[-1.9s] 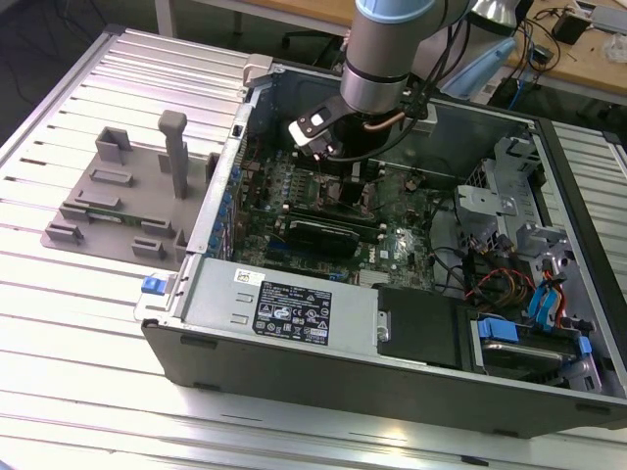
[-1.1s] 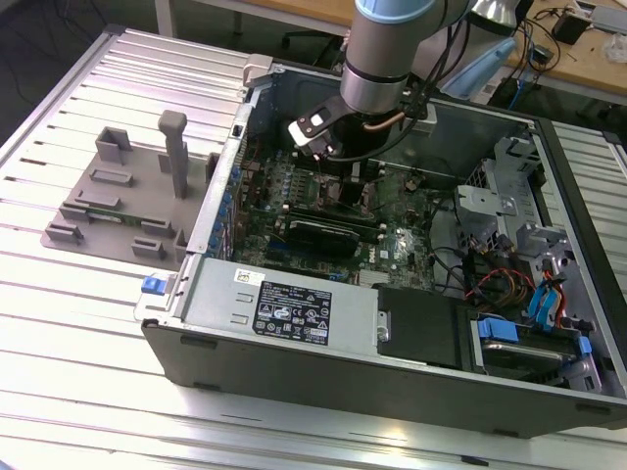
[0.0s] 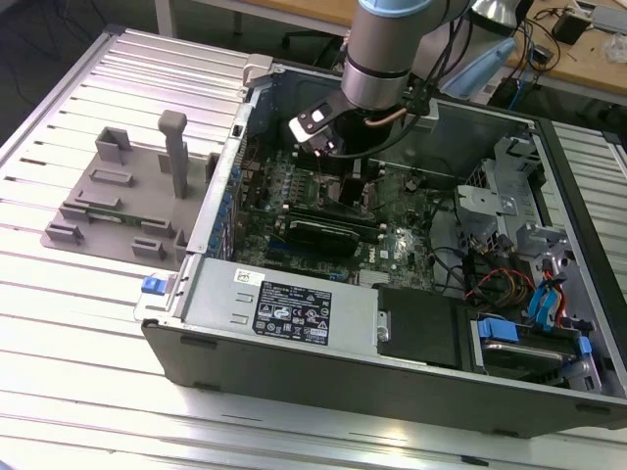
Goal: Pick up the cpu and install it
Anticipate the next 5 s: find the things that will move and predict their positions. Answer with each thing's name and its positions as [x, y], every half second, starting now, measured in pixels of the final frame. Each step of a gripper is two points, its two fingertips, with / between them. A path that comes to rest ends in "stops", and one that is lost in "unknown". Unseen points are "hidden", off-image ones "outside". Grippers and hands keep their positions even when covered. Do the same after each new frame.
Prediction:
black robot gripper: [346, 206]/[350, 180] [346, 202]/[349, 182] [346, 199]/[348, 185] [346, 195]/[347, 187] [345, 193]/[346, 188] [345, 195]/[346, 191] [344, 196]/[345, 192] [344, 195]/[345, 191] [346, 192]/[347, 188] [347, 188]/[348, 184] [349, 184]/[350, 180]

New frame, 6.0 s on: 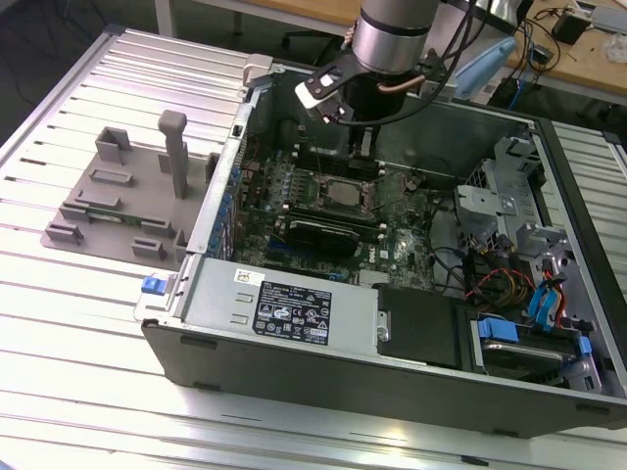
black robot gripper: [353, 175]/[354, 171] [354, 176]/[355, 172] [355, 176]/[356, 172] [356, 176]/[357, 172] [357, 176]/[358, 172] [367, 176]/[368, 172] [378, 176]/[378, 172] [388, 175]/[389, 171] [399, 177]/[400, 174] [410, 180]/[411, 176] [417, 184]/[418, 180]

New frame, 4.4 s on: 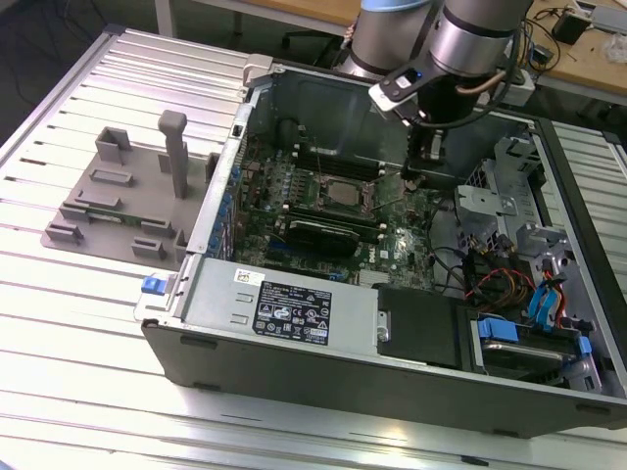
metal CPU socket load plate: [388, 191] [388, 191] [388, 191] [388, 191] [388, 191] [387, 190] [384, 188] [378, 186] [372, 184] [362, 187] [351, 191]
black robot gripper: [409, 179]/[409, 175] [416, 183]/[416, 179] [417, 188]/[418, 184] [414, 192]/[415, 188] [412, 194]/[413, 190] [409, 195]/[410, 191] [405, 193]/[406, 189] [399, 189]/[400, 185] [389, 184]/[390, 180] [384, 182]/[385, 179] [380, 182]/[381, 178]

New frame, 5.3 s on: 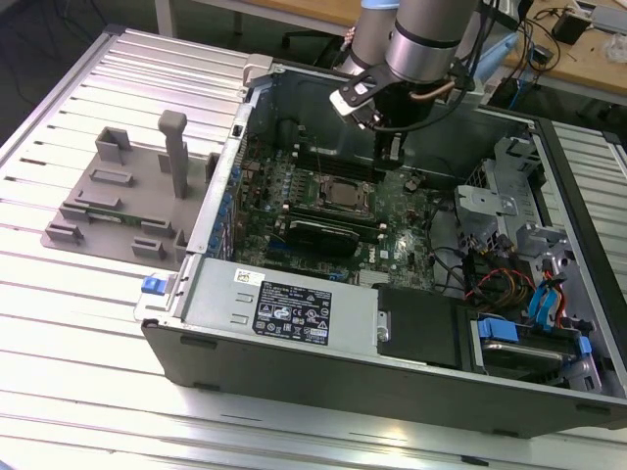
black robot gripper: [377, 181]/[378, 177] [362, 182]/[363, 178] [359, 182]/[360, 178] stops

